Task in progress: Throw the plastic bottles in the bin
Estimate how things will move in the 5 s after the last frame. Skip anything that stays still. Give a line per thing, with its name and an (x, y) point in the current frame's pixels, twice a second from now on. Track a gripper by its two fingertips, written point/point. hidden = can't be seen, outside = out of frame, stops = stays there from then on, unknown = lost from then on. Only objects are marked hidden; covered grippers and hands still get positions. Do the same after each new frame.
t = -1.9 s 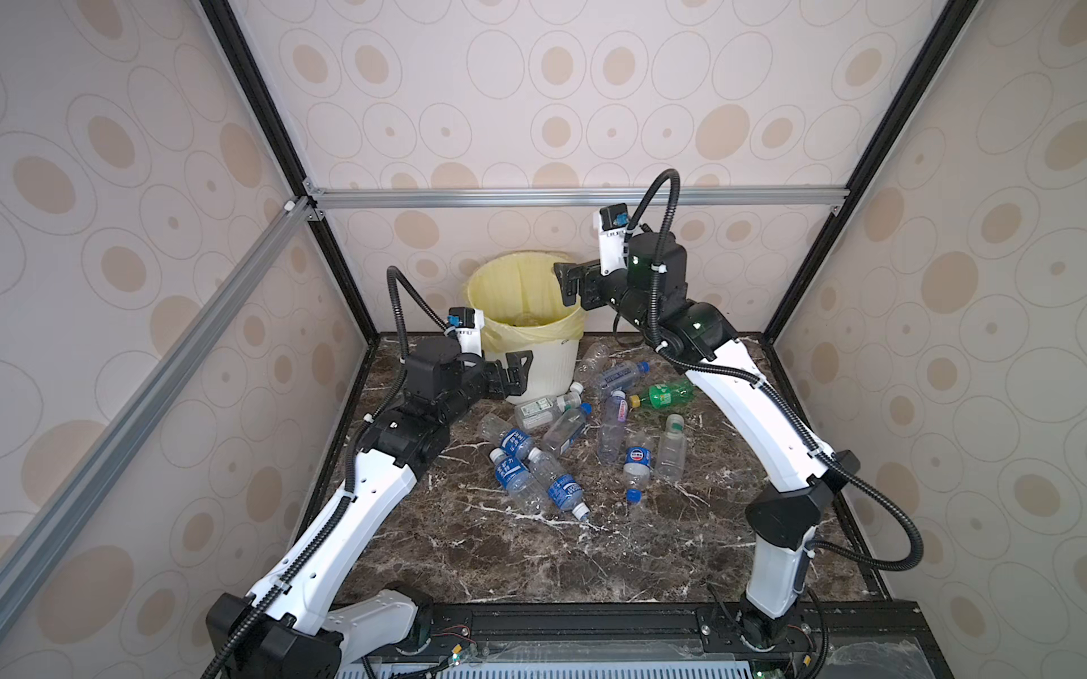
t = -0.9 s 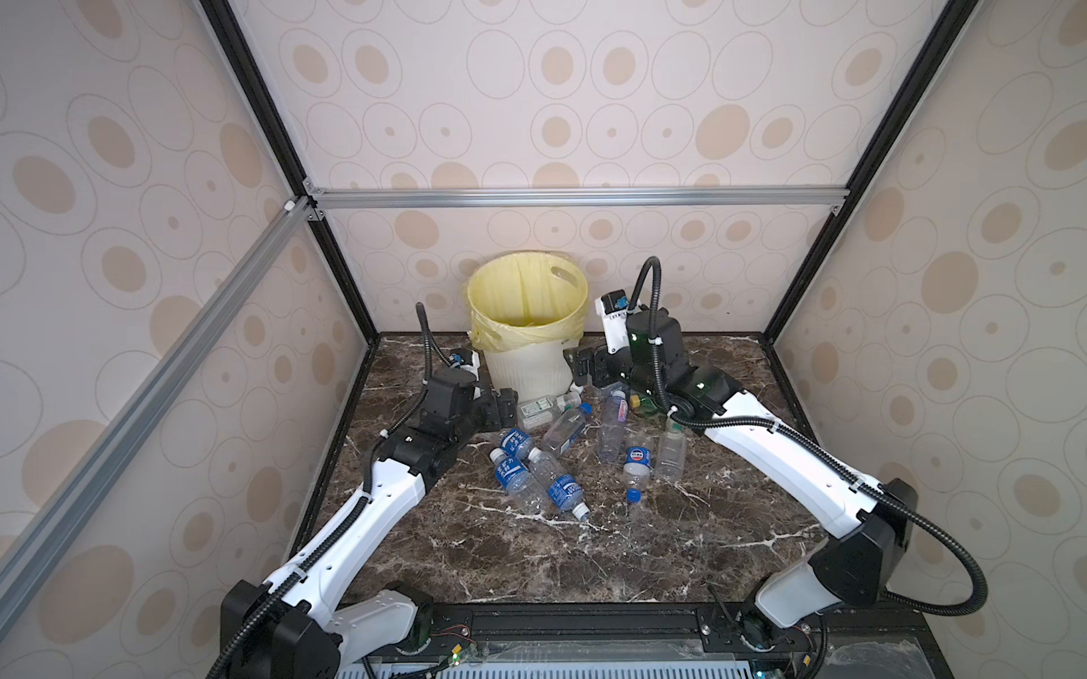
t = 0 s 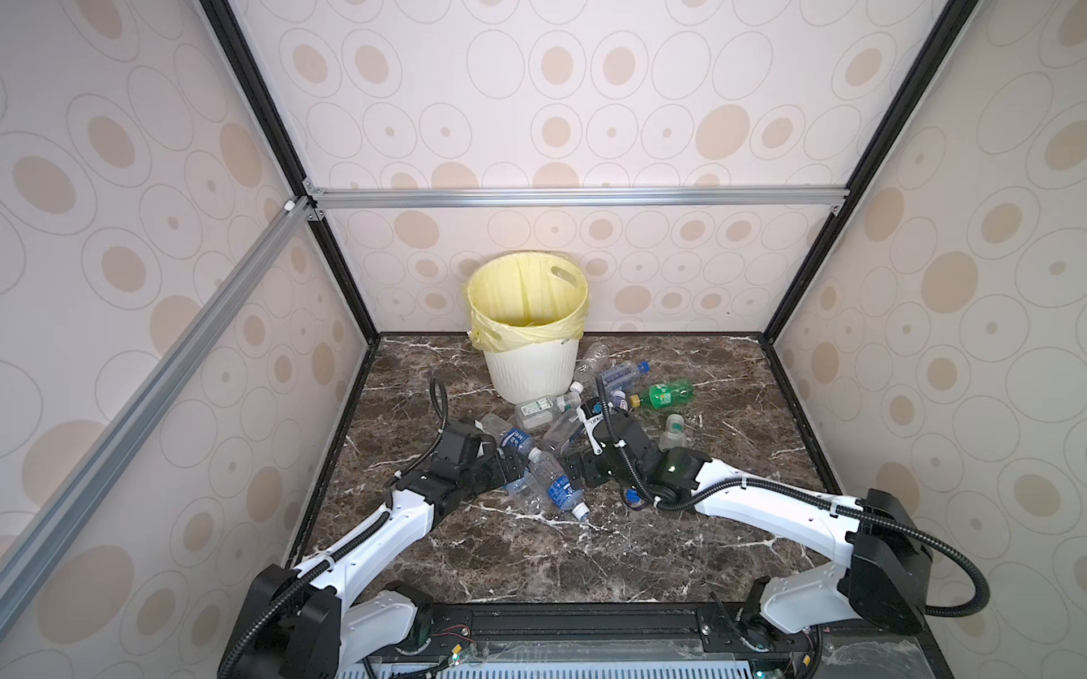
blue-label bottle with white cap: (518, 479) (517, 479) (513, 481) (503, 481) (500, 458) (505, 427) (516, 415) (523, 403) (535, 390) (558, 362) (603, 266)
left gripper: (515, 448)/(525, 474) (512, 456)/(523, 478) (505, 457)/(515, 479) (497, 457)/(503, 480) (497, 438)/(495, 464) (505, 413)/(497, 440) (514, 403)/(506, 431) (520, 391)/(514, 418) (522, 375)/(516, 405) (526, 359)/(517, 393) (539, 340)/(525, 378)
right gripper: (562, 458)/(574, 485) (568, 457)/(580, 484) (568, 457)/(579, 484) (552, 459)/(566, 487) (544, 457)/(560, 488) (532, 451)/(550, 484) (519, 442)/(538, 473) (515, 429)/(533, 459) (526, 413)/(546, 442) (549, 384)/(570, 416) (584, 299)/(605, 344)

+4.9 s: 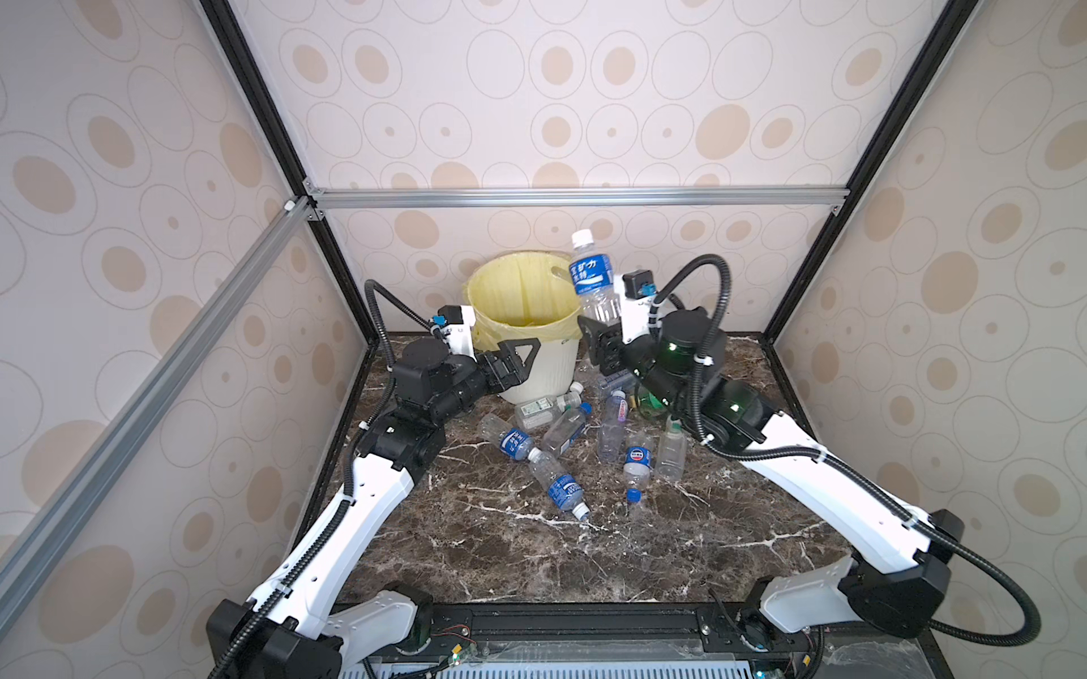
blue-label bottle with white cap: (596, 289) (632, 177) (517, 313) hidden hidden hidden hidden hidden hidden hidden hidden
left gripper: (538, 341)/(525, 379) (540, 334)/(527, 375) (531, 349)/(519, 389) (533, 364)/(523, 398) (532, 390)/(526, 418) (508, 405)/(513, 430) (504, 412)/(502, 437) (504, 418)/(493, 441) (500, 420)/(486, 442) (497, 415)/(482, 439) (514, 401)/(497, 427)
right gripper: (579, 319)/(601, 362) (605, 217)/(618, 272) (542, 268)/(551, 307) (554, 281)/(564, 320) (584, 358)/(591, 389) (573, 409)/(584, 439) (567, 430)/(579, 458) (564, 442)/(576, 469) stops

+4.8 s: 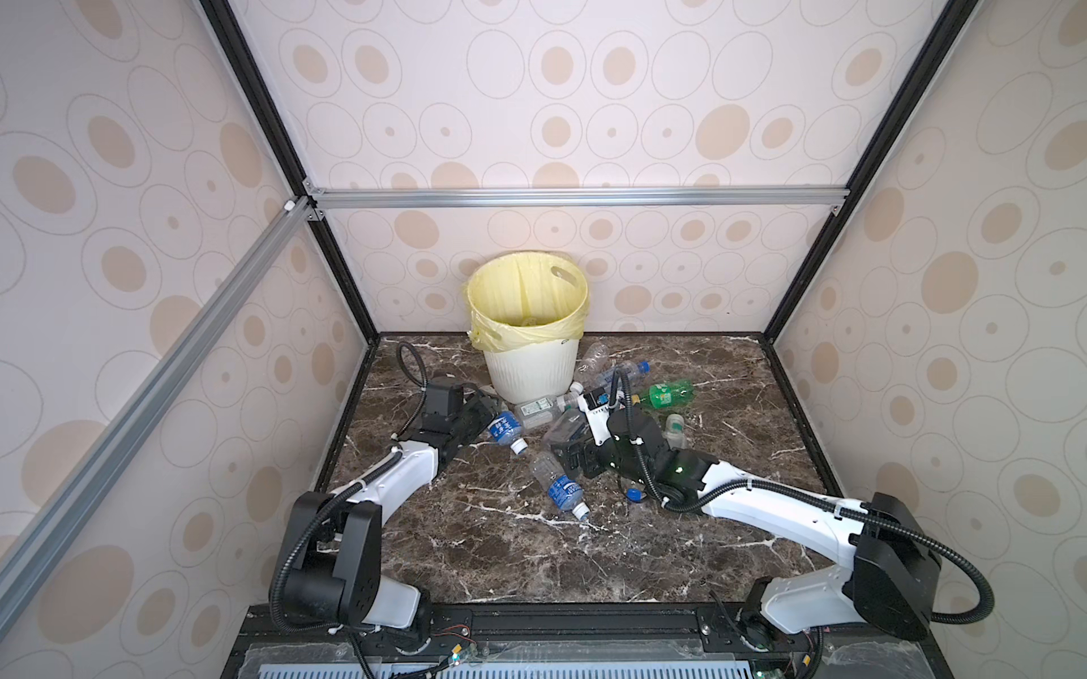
blue-label bottle with white cap: (499, 424) (537, 420) (565, 416) (580, 412) (584, 408) (585, 404) (586, 393) (587, 382) (593, 315) (600, 233) hidden
left gripper: (501, 404)/(484, 429) (540, 396)/(523, 422) (571, 390)/(554, 417) (586, 388)/(569, 417) (587, 385)/(572, 415) (586, 380)/(572, 411) (583, 368)/(572, 403) (581, 357)/(571, 395) (573, 344)/(563, 386) (563, 331)/(553, 377) (553, 331)/(544, 379)
right gripper: (559, 446)/(571, 474) (561, 437)/(575, 465) (565, 431)/(581, 461) (573, 431)/(588, 462) (574, 427)/(590, 459) (576, 424)/(593, 455) (576, 412)/(596, 444) (576, 400)/(599, 433) (579, 335)/(599, 375) (583, 258)/(598, 305) (569, 237)/(581, 283)

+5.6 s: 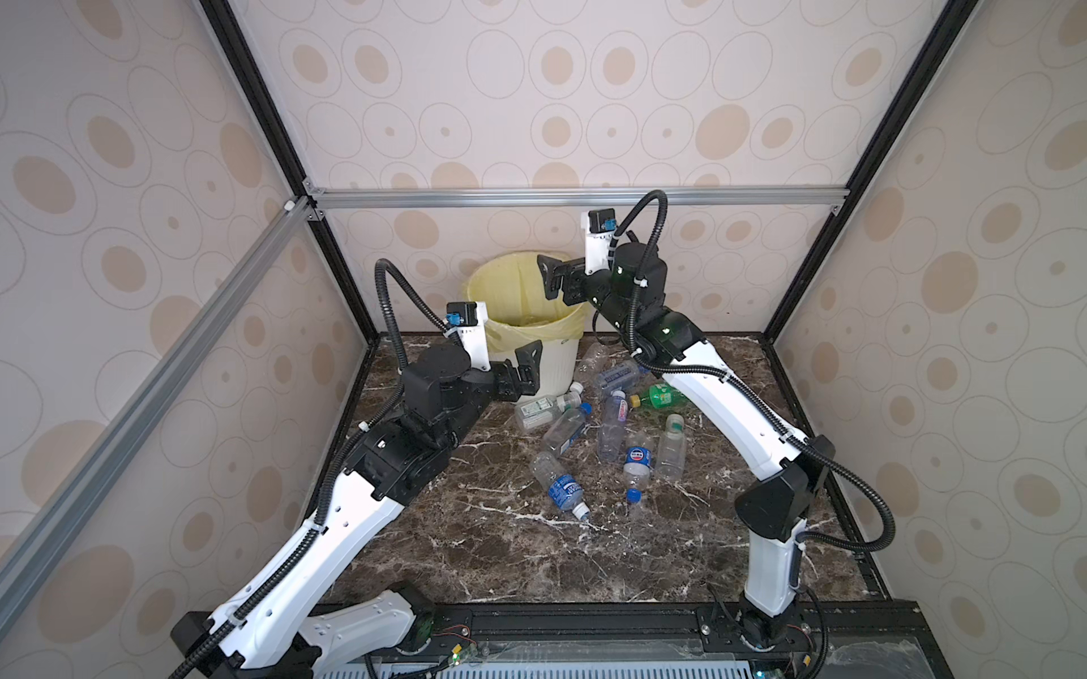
blue-label bottle with white cap: (559, 485) (559, 485) (559, 485) (559, 485) (559, 485) (555, 480) (548, 469) (541, 453) (537, 444) (534, 443) (527, 440)
left gripper: (542, 341)/(535, 389) (552, 377)/(547, 418) (549, 416)/(549, 450) (538, 433)/(543, 465) (533, 433)/(538, 462) (527, 435)/(532, 460) (513, 433)/(518, 459) (519, 428)/(510, 456) (525, 423)/(508, 453) (525, 419)/(508, 447) (521, 412)/(504, 442)
right gripper: (538, 256)/(549, 297) (588, 336)/(593, 368) (600, 421)/(605, 452) (571, 485)/(584, 509) (562, 501)/(576, 525) (557, 497)/(576, 518) (549, 487)/(571, 505) (540, 471)/(563, 492) (534, 464)/(559, 486) stops

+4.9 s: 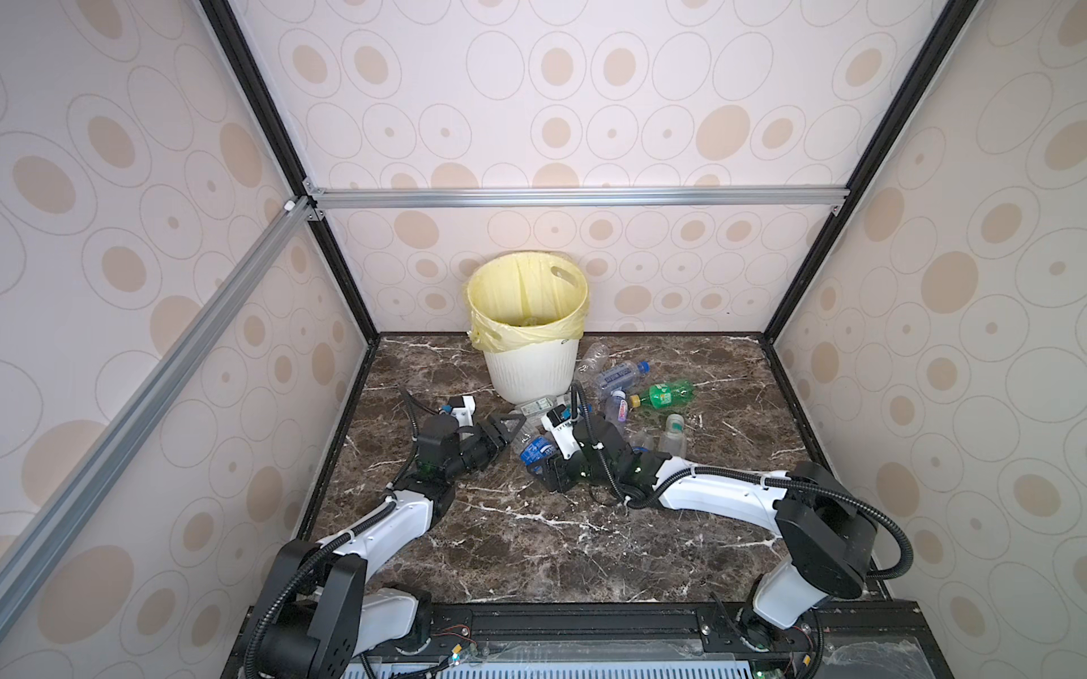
blue-label bottle with white cap: (530, 445) (518, 420) (506, 395) (494, 361) (487, 301) (471, 227) (524, 303) hidden hidden hidden hidden
left gripper: (523, 418)/(506, 446) (512, 392)/(496, 422) (500, 365)/(487, 398) (488, 329)/(477, 365) (484, 269)/(476, 312) (468, 200)/(468, 255) (518, 241)/(517, 277) (523, 254)/(519, 292) (559, 313)/(549, 351) (580, 379)/(575, 412) (590, 417)/(588, 446)
right gripper: (530, 465)/(555, 487) (527, 447)/(551, 473) (524, 429)/(547, 458) (520, 403)/(541, 436) (531, 338)/(550, 375) (545, 312)/(562, 350) (551, 313)/(567, 351) (556, 326)/(571, 361) (596, 356)/(604, 389) (645, 394)/(645, 423) (664, 427)/(662, 453)

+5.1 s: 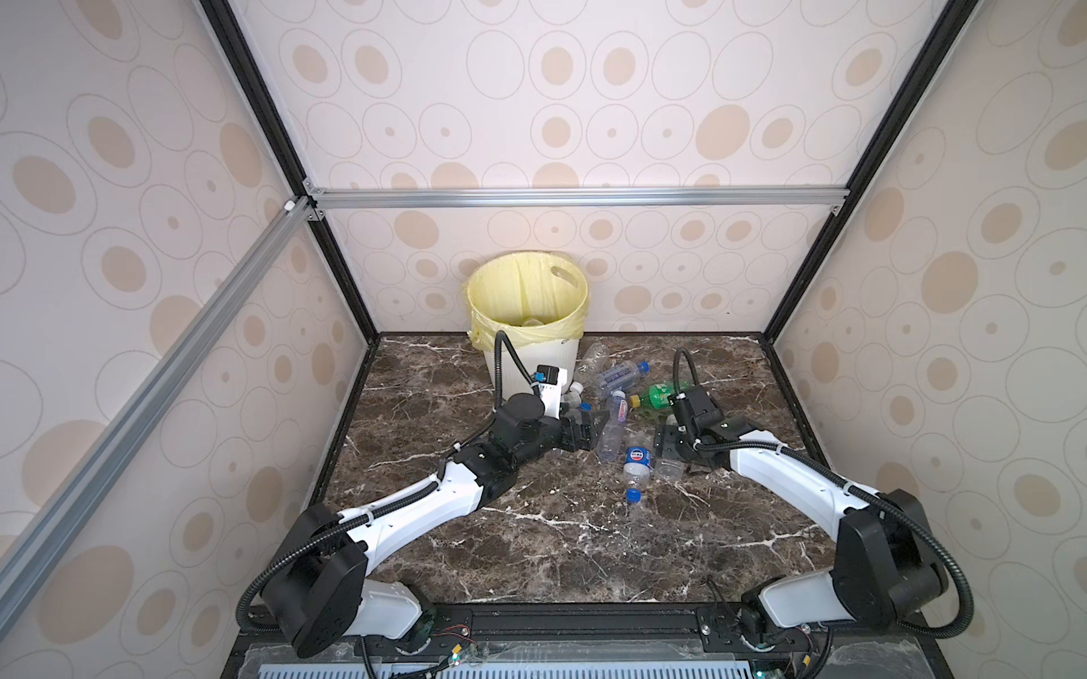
clear bottle with green neck band: (671, 448) (671, 448) (668, 448) (670, 436) (662, 411) (623, 400) (608, 396) (601, 397) (590, 397) (571, 373) hidden
clear bottle with blue cap: (567, 428) (567, 428) (567, 428) (567, 428) (567, 428) (567, 428) (567, 428) (567, 428) (567, 428) (567, 428) (583, 461)
left gripper: (591, 419)/(589, 448) (586, 428)/(586, 457) (588, 428)/(588, 457) (583, 432)/(584, 462) (588, 411)/(592, 442) (582, 389)/(585, 421) (606, 390)/(588, 421) (605, 390)/(586, 421) (598, 392)/(582, 422) (582, 362)/(571, 398) (557, 320)/(553, 364)
right gripper: (664, 431)/(662, 457) (661, 448)/(662, 474) (657, 448)/(661, 472) (662, 442)/(662, 468) (654, 425)/(656, 452) (619, 426)/(634, 457) (603, 428)/(622, 458) (596, 429)/(616, 460) (593, 431)/(612, 463) (596, 419)/(609, 451) (587, 401)/(599, 434)

